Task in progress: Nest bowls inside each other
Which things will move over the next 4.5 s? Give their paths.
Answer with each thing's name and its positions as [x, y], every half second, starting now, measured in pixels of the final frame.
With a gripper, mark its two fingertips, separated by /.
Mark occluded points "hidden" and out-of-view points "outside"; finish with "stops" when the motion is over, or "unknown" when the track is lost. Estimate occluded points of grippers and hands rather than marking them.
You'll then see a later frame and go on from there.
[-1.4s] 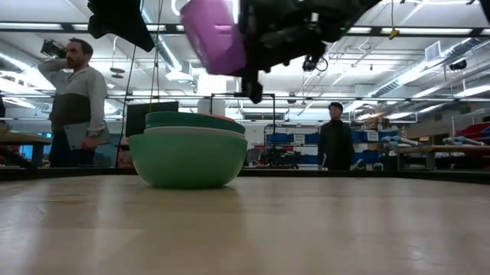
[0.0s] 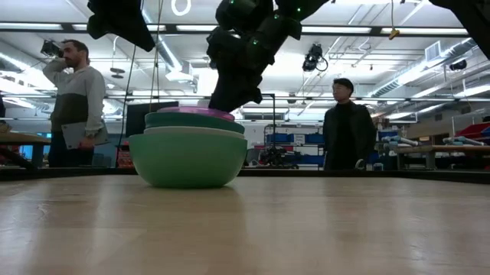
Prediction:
robot's left gripper: [152, 49]/[154, 47] outside outside outside [126, 59]/[125, 56] [124, 83]/[126, 82] stops
robot's right gripper: [210, 110]/[215, 116] outside outside outside outside/[401, 14] [386, 50]/[376, 60] stops

